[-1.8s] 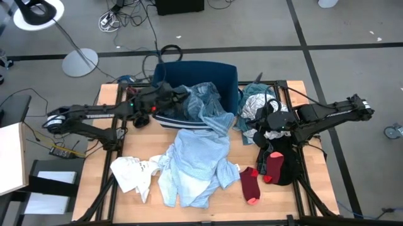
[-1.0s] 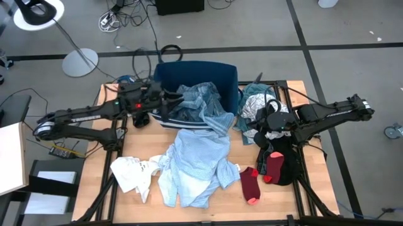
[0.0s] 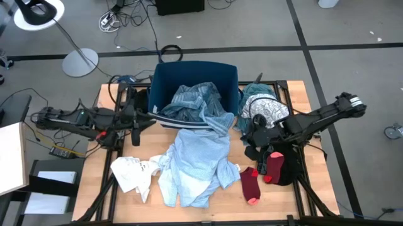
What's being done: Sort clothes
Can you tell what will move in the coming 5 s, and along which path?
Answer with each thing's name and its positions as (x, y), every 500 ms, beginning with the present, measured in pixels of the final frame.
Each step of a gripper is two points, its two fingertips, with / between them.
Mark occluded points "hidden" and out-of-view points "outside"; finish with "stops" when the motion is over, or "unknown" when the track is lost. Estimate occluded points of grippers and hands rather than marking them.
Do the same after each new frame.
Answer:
black garment: (139, 108) (139, 108) (139, 108) (139, 108) (139, 108) (139, 108) (139, 105) (138, 99) (142, 93) (165, 89) (189, 85)
robot's left gripper: (156, 117)/(157, 121) (154, 116)/(155, 120) (129, 95)/(132, 96) (132, 103)/(136, 104) (139, 101)/(143, 102) (145, 105)/(148, 107) (142, 109)/(142, 109) (132, 93)/(132, 93) (130, 64)/(130, 64) (164, 51)/(164, 51) (191, 67)/(191, 67)
robot's right gripper: (241, 140)/(241, 140) (239, 141)/(239, 141) (238, 139)/(238, 138) (233, 137)/(233, 137) (232, 135)/(232, 135) (232, 135)/(232, 135) (232, 135)/(232, 135) (231, 134)/(231, 134) stops

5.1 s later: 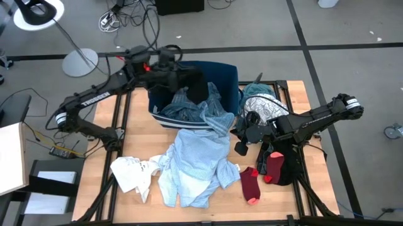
black garment: (193, 85) (198, 93) (201, 99) stops
robot's left gripper: (195, 68)/(195, 68) (197, 71)/(197, 71) (186, 85)/(187, 86) (185, 88)/(188, 91) (171, 86)/(174, 90) (150, 99)/(152, 103) (150, 112)/(151, 116) (156, 123)/(156, 126) (160, 129)/(160, 132) (161, 131)/(161, 134) (162, 135)/(162, 138)
robot's right gripper: (231, 132)/(231, 132) (231, 132)/(231, 132) (231, 132)/(231, 132) (231, 132)/(231, 132) (231, 134)/(231, 134) (233, 136)/(233, 136) (233, 137)/(233, 137) (227, 130)/(227, 130) (218, 108)/(218, 108) (198, 102)/(198, 102) (198, 98)/(198, 98)

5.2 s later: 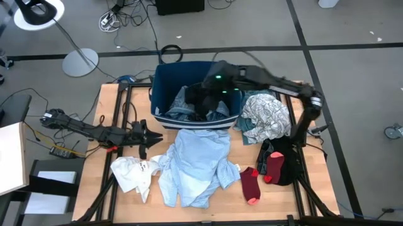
white patterned garment: (266, 119) (266, 119) (266, 119) (266, 119) (266, 119) (266, 119) (265, 120) (259, 117) (241, 93) (214, 76) (185, 74)
robot's right gripper: (206, 94)/(206, 94) (246, 112)/(246, 112) (263, 129)/(263, 129) (272, 118)/(274, 118) (268, 115)/(274, 112) (266, 114)/(271, 111) (263, 120)/(264, 120) (257, 102)/(258, 102) (242, 67)/(242, 67) (200, 36)/(200, 36) (176, 39)/(176, 39)

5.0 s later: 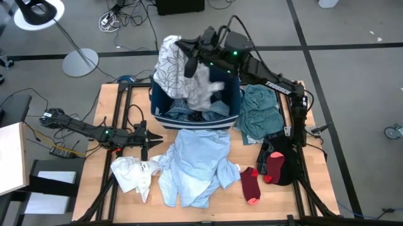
white patterned garment: (185, 74) (190, 88) (193, 94) (195, 93) (197, 92) stops
teal checked shirt: (258, 114) (258, 114) (258, 114) (258, 114) (258, 114) (258, 114) (258, 114) (258, 114) (259, 114) (259, 109) (258, 104)
robot's right gripper: (176, 39)/(176, 39) (195, 67)/(195, 67) (195, 86)/(195, 86) (203, 98)/(204, 97) (204, 85)/(208, 82) (238, 90)/(243, 85) (256, 111)/(262, 108) (251, 114)/(259, 112) (258, 118)/(258, 118) (269, 106)/(269, 106) (256, 81)/(256, 80)

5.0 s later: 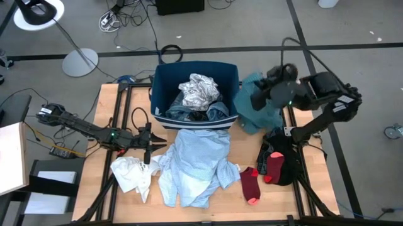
white patterned garment: (198, 92) (197, 93) (195, 93) (195, 94) (191, 96) (191, 97) (191, 98) (190, 99) stops
teal checked shirt: (258, 104) (229, 91) (201, 79) (195, 83) (211, 94) (213, 98) (213, 99) (212, 101) (211, 102) (206, 101) (198, 99)
robot's right gripper: (256, 81)/(256, 80) (215, 44)/(215, 43) (169, 34)/(170, 34) (156, 44)/(156, 43) (188, 65)/(188, 65) (188, 93)/(190, 92) (186, 102)/(191, 97) (201, 85)/(207, 80) (211, 102)/(215, 96) (208, 113)/(212, 108) (203, 118)/(206, 113)

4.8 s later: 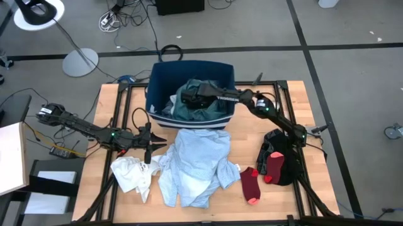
light blue shirt: (197, 168) (197, 168) (197, 168) (197, 168) (197, 168) (196, 167) (195, 167) (194, 165) (193, 150) (196, 123) (200, 84)
robot's right gripper: (204, 119)/(207, 114) (200, 108)/(204, 103) (202, 87)/(206, 81) (219, 113)/(222, 105) (214, 153)/(216, 145) (203, 163)/(205, 155) (197, 167)/(201, 156) (195, 153)/(195, 152) (202, 130)/(202, 129) (202, 93)/(202, 92) (211, 40)/(212, 39)

